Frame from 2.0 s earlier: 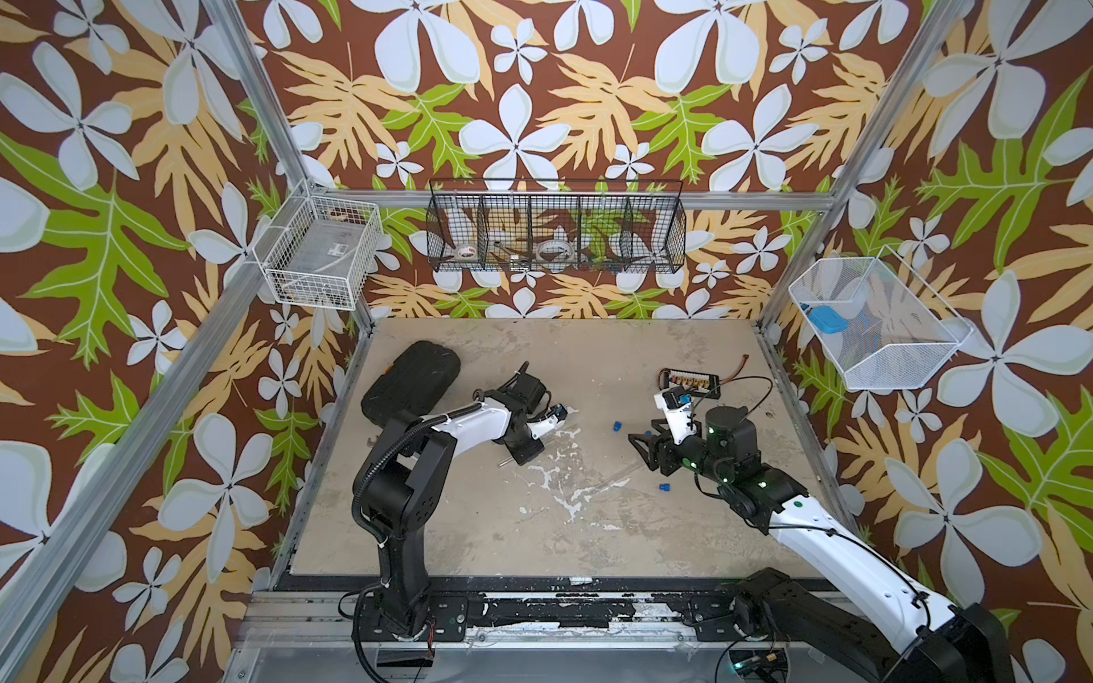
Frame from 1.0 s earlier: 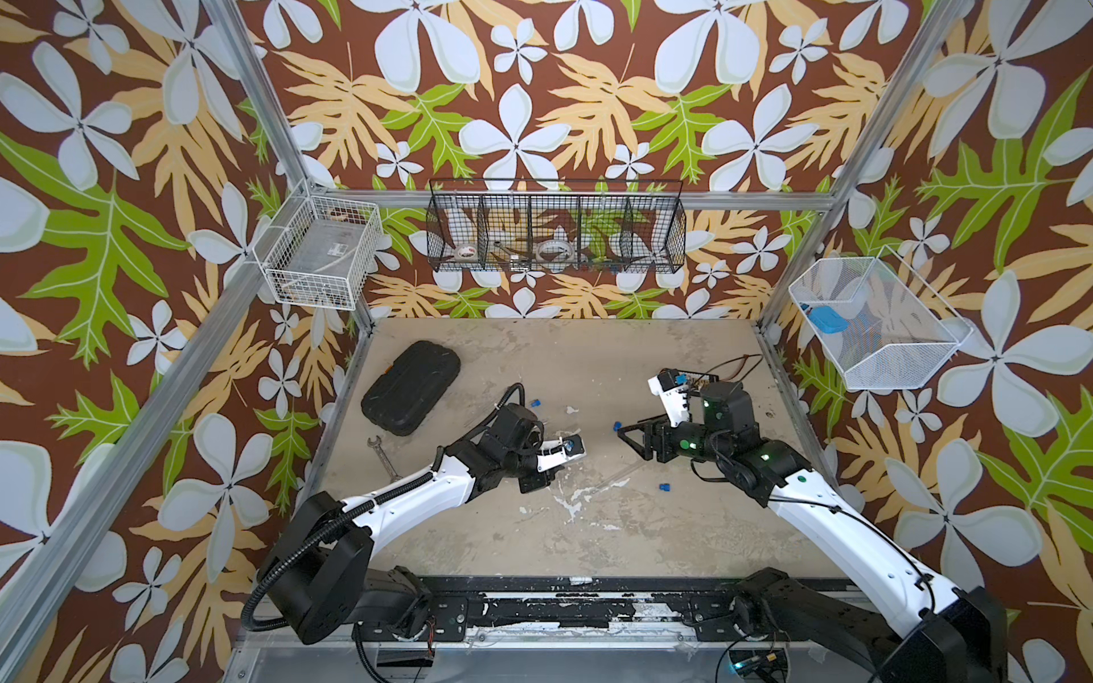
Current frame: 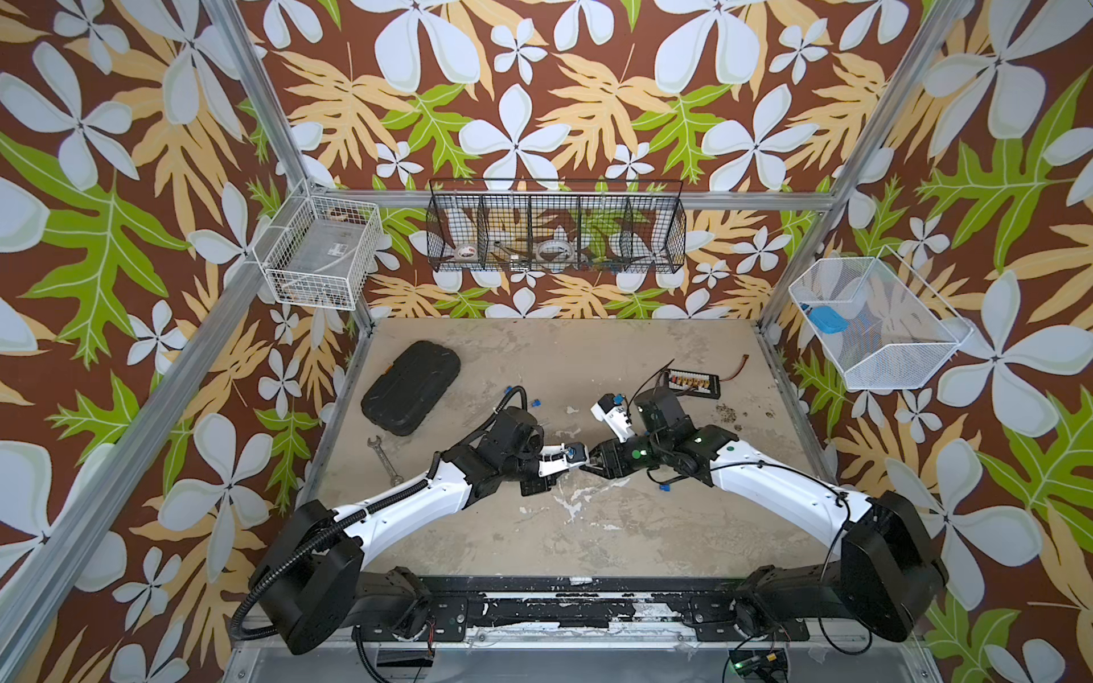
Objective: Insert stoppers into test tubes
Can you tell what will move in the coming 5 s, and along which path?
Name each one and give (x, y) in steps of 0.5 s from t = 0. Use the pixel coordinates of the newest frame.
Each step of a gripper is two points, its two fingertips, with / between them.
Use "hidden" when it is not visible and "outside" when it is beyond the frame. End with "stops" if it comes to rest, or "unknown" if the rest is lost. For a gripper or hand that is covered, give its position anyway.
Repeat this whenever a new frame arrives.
robot's right gripper: (580, 465)/(590, 462) (579, 464)/(586, 462) (580, 465)/(585, 464) (580, 465)/(584, 464) (584, 463)/(587, 462) (583, 463)/(586, 462) (601, 435)/(612, 433) (655, 412)/(675, 399) (678, 474)/(681, 450) (671, 495)/(671, 474) (667, 496)/(666, 481)

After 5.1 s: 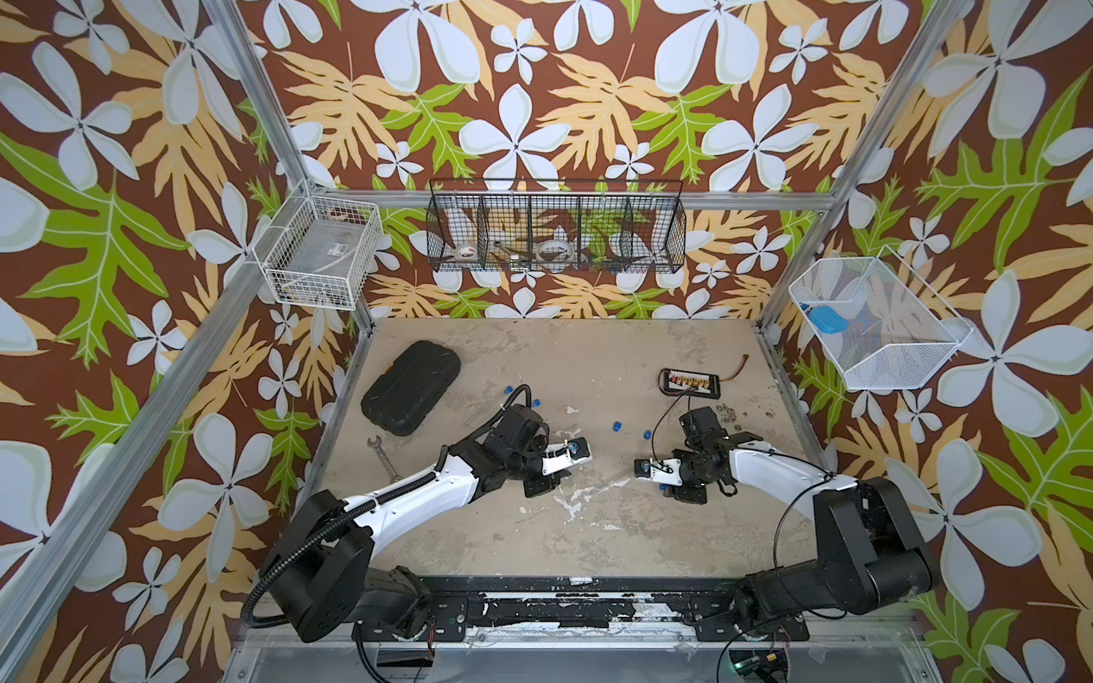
clear test tube: (564, 468) (564, 468) (564, 468) (564, 468) (565, 482) (570, 493) stops
blue stopper: (664, 487) (664, 487) (664, 487) (664, 487) (644, 476) (624, 477) (613, 477) (610, 476) (610, 476) (607, 480) hidden
robot's right gripper: (667, 496)/(666, 481) (669, 496)/(669, 482) (668, 495)/(667, 484) (668, 493)/(667, 485) (647, 476)/(647, 471) (622, 480)/(622, 475) (613, 480)/(614, 475) (613, 480)/(614, 476) (613, 480)/(614, 476) (609, 484)/(610, 479) (603, 495)/(603, 491)

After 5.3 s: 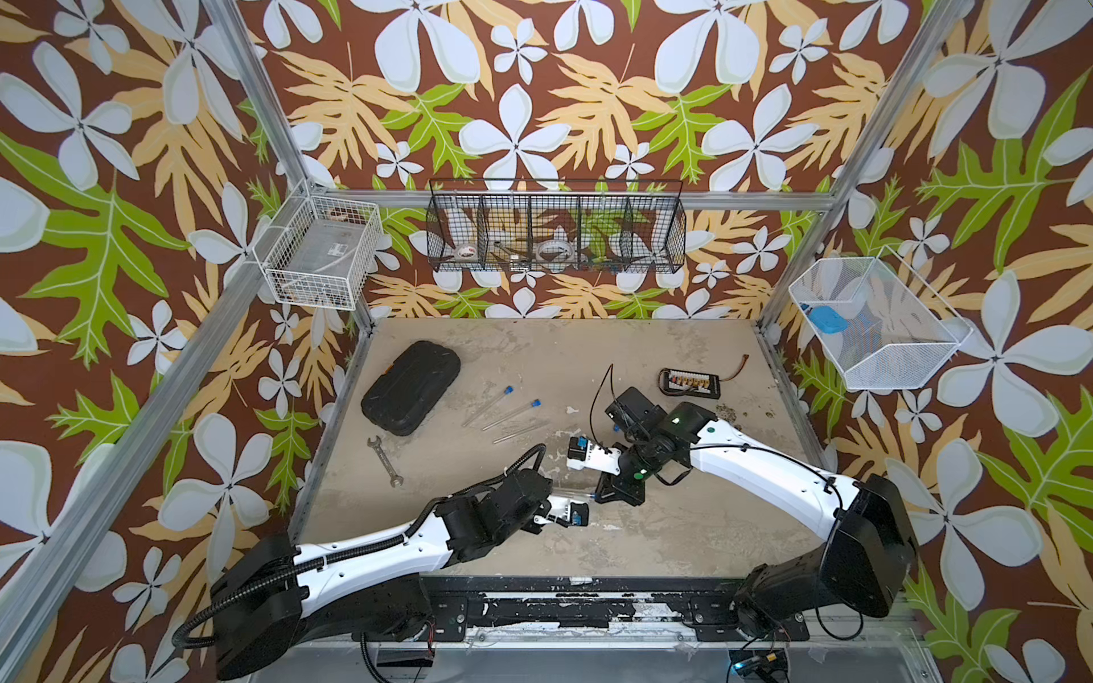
clear test tube: (569, 499) (577, 501) (589, 499) (584, 483) (572, 466) (565, 457) (562, 451) (563, 450) (562, 451) (562, 451) hidden
blue stopper: hidden hidden (616, 501) (611, 480) (596, 459) (588, 446) (585, 439) (587, 438) (586, 439) (586, 439) hidden
robot's left gripper: (552, 484)/(552, 489) (553, 484)/(552, 489) (574, 491)/(573, 496) (570, 483)/(571, 488) (556, 471)/(558, 476) (557, 466)/(559, 469) (551, 464)/(554, 468) (553, 458)/(557, 464) (549, 448)/(556, 458) (570, 458)/(578, 468) (604, 466)/(613, 478)
robot's right gripper: (594, 499)/(595, 495) (592, 499)/(593, 496) (609, 456)/(613, 438) (636, 493)/(639, 473) (635, 479)/(641, 459) (634, 467)/(643, 450) (637, 465)/(648, 448) (639, 465)/(650, 448) (641, 462)/(654, 446) (688, 426)/(705, 424) (698, 423)/(716, 424)

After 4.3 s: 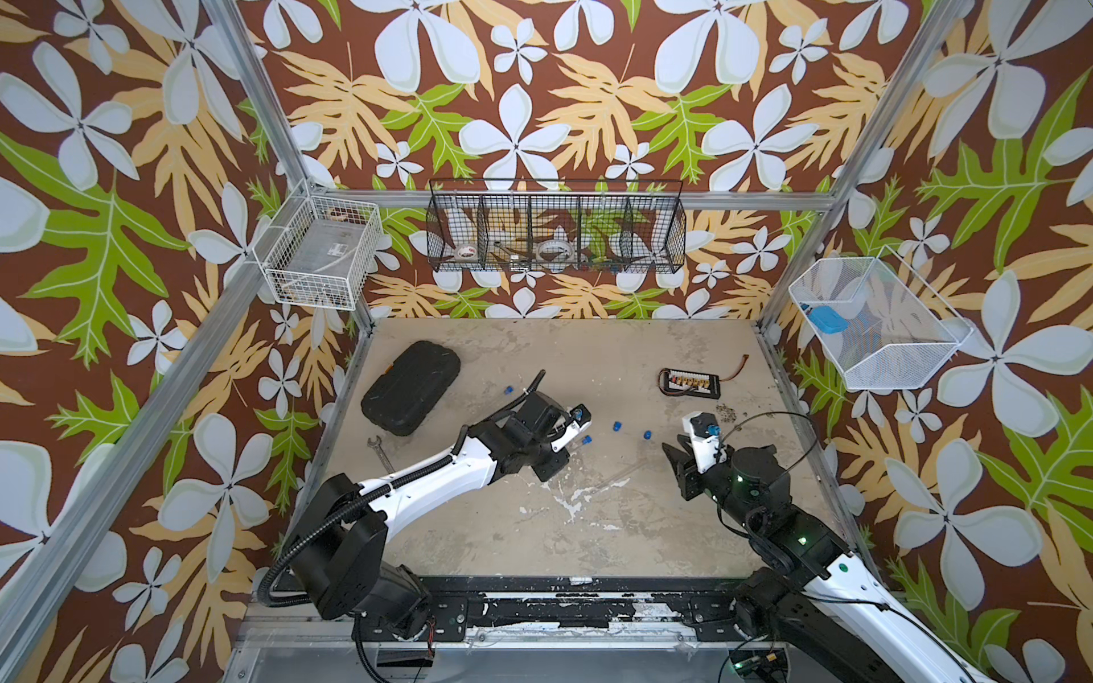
robot's left gripper: (557, 446)/(564, 456) (597, 467)/(606, 479) (615, 465)/(626, 478) (614, 475)/(621, 484) (615, 476)/(618, 480) (607, 475)/(610, 479) stops
robot's right gripper: (663, 444)/(678, 437) (696, 423)/(714, 424) (699, 427)/(718, 427) (698, 429)/(717, 430) (698, 428)/(719, 429) (696, 424)/(718, 426) (651, 427)/(672, 423) (624, 472)/(637, 467) (622, 477)/(629, 474) stops

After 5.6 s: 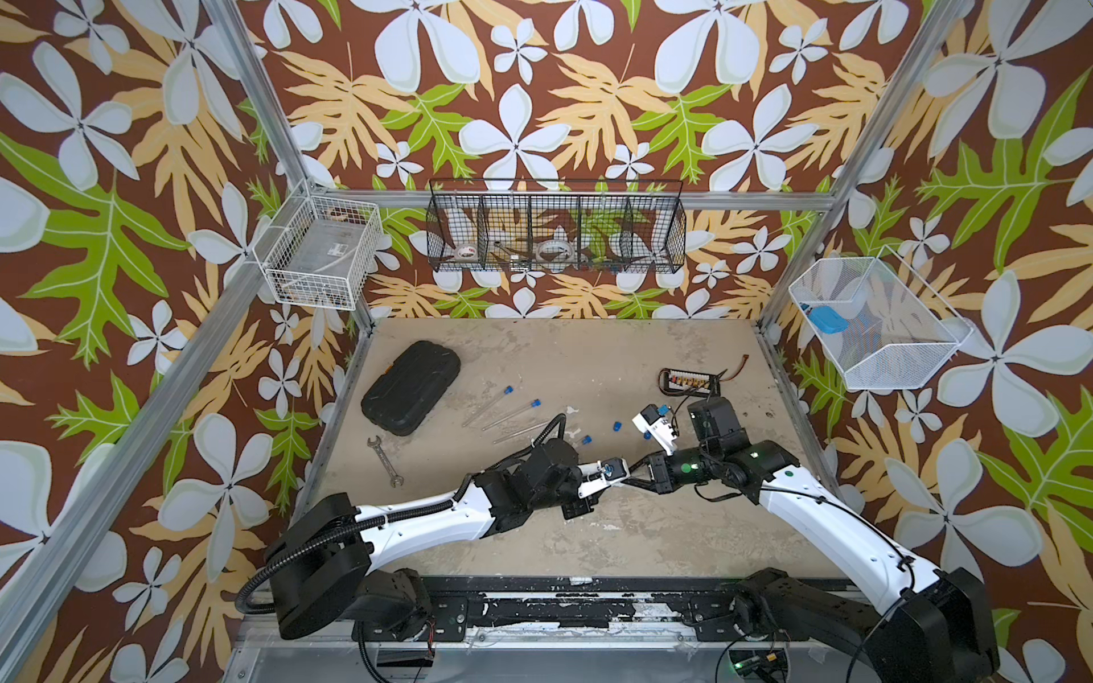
clear test tube: (608, 488) (608, 490) (607, 488) (586, 461) (564, 430) stops
robot's left gripper: (604, 476)/(606, 483) (601, 477)/(604, 483) (602, 478)/(603, 483) (580, 454)/(582, 458) (555, 438)/(558, 442) stops
robot's right gripper: (620, 478)/(623, 478) (618, 479)/(619, 478) (615, 476)/(621, 474) (653, 429)/(668, 428) (629, 424)/(645, 412) (608, 408)/(616, 393) (610, 418)/(618, 403) (618, 423)/(627, 409) (618, 405)/(631, 392) (612, 416)/(627, 405) (610, 437)/(616, 419)

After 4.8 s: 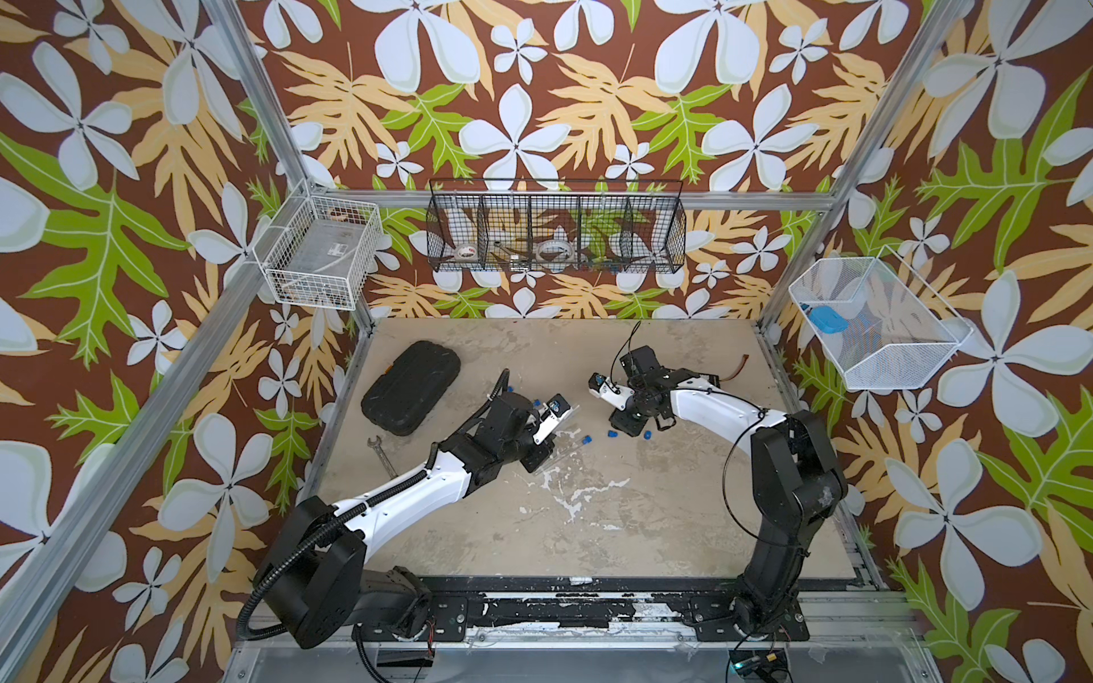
blue stopper: (611, 434) hidden hidden hidden hidden hidden (628, 464) stops
robot's right gripper: (614, 426)/(624, 410) (611, 442)/(614, 425) (610, 444)/(613, 431) (610, 440)/(612, 433) (610, 423)/(612, 419) (636, 456)/(640, 458) (634, 457)/(637, 461) (630, 462)/(636, 468) (629, 451)/(640, 464) (652, 394)/(670, 394) (639, 451)/(640, 431)

